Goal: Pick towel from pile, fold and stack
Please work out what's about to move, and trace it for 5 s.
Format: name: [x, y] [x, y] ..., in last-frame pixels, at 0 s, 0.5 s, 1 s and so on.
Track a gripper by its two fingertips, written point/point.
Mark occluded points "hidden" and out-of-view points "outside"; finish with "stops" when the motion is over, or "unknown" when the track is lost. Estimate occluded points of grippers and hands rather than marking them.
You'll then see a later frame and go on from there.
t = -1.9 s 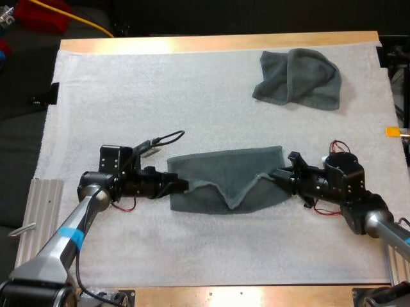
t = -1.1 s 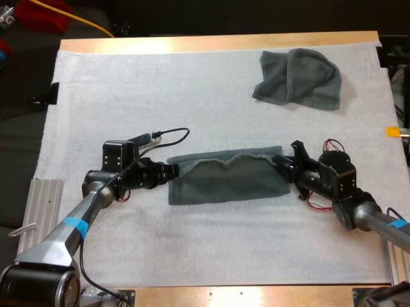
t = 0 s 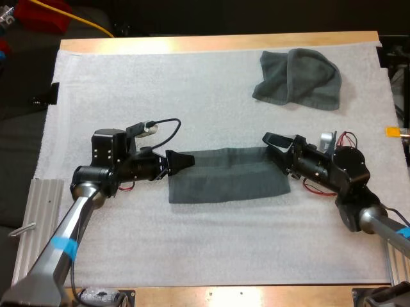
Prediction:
dark grey towel: [228, 175] [228, 175] [228, 175] [228, 175] [228, 175] [228, 175] [228, 175] [228, 175] [228, 175] [244, 179] [271, 183]
robot's left gripper: [180, 161]/[193, 153] [166, 171]/[184, 167] [159, 189]/[178, 186] [156, 192]/[176, 191] [158, 193]/[177, 192] stops
robot's right gripper: [267, 139]/[273, 145] [266, 163]/[274, 166] [271, 179]/[281, 179] [279, 180]/[293, 179] [303, 174]/[323, 173] [308, 177]/[326, 177] [293, 174]/[308, 174] [274, 178]/[287, 178] [259, 183]/[270, 184] [284, 190]/[285, 190] [319, 185]/[322, 184]

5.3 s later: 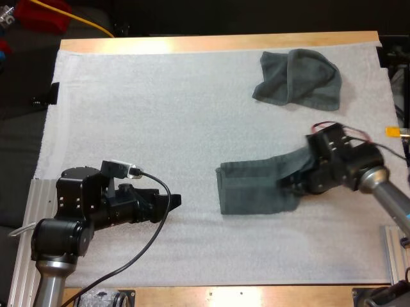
dark grey towel: [266, 183] [257, 186] [248, 189] [246, 188] [245, 188] [247, 188] stops
robot's right gripper: [293, 186]/[296, 184] [249, 196]/[251, 195] [239, 204]/[241, 204] [221, 200]/[241, 192] [219, 196]/[238, 188] [233, 213]/[255, 201] [241, 215]/[266, 201] [239, 222]/[263, 207] [269, 208]/[297, 194] [276, 192]/[302, 193] [271, 188]/[292, 199]

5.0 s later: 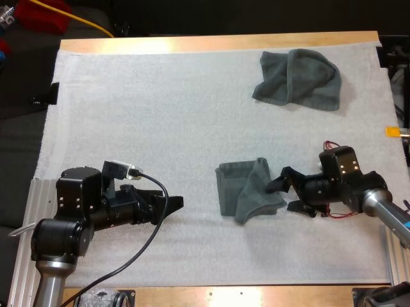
dark grey towel: [249, 189] [249, 189] [247, 189] [246, 189] [245, 189] [245, 189] [245, 189] [242, 188] stops
robot's right gripper: [271, 188]/[292, 199] [270, 185]/[288, 196] [274, 187]/[285, 194] [275, 187]/[278, 189] [262, 177]/[263, 177] [256, 166]/[257, 166] [245, 168]/[245, 168] [230, 160]/[237, 161] [228, 165]/[233, 165] [231, 165]/[236, 162] [257, 184]/[271, 179]

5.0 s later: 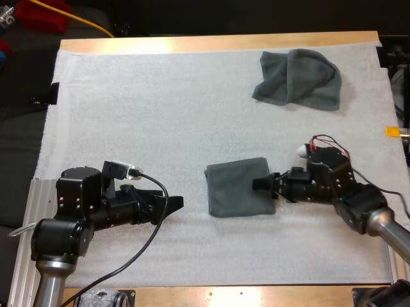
dark grey towel: [240, 188] [240, 188] [240, 188] [240, 188] [240, 188] [240, 188] [244, 188] [255, 187] [232, 179] [181, 175] [131, 174]
robot's left gripper: [164, 195]/[181, 195] [164, 195]/[181, 195] [162, 193]/[180, 194] [168, 180]/[186, 174] [198, 185]/[218, 180] [207, 193]/[225, 184] [229, 198]/[249, 186] [253, 198]/[264, 192] [251, 186]/[252, 186] [174, 181]/[176, 181] [121, 175]/[123, 175]
robot's right gripper: [257, 184]/[271, 179] [276, 198]/[300, 183] [283, 203]/[308, 185] [281, 205]/[305, 186] [279, 208]/[300, 188] [279, 208]/[300, 188] [278, 211]/[298, 190] stops

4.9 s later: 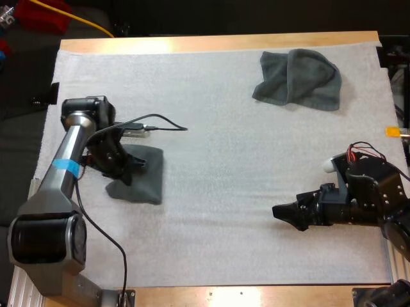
dark grey towel: [136, 174] [113, 173] [106, 177] stops
robot's left gripper: [128, 175]/[130, 175] [101, 174]/[103, 174] [84, 179]/[108, 176] [84, 166]/[113, 160] [96, 185]/[123, 178] [89, 160]/[117, 152] [96, 143]/[129, 142] [93, 148]/[127, 150] [75, 172]/[113, 174] [61, 234]/[102, 238] [67, 266]/[106, 270]
robot's right gripper: [277, 212]/[297, 191] [277, 212]/[297, 191] [277, 212]/[297, 191] [277, 212]/[297, 191] [277, 212]/[297, 191] [276, 203]/[297, 183] [281, 192]/[306, 172] [345, 149]/[380, 140] [368, 172]/outside [379, 223]/outside [376, 250]/outside

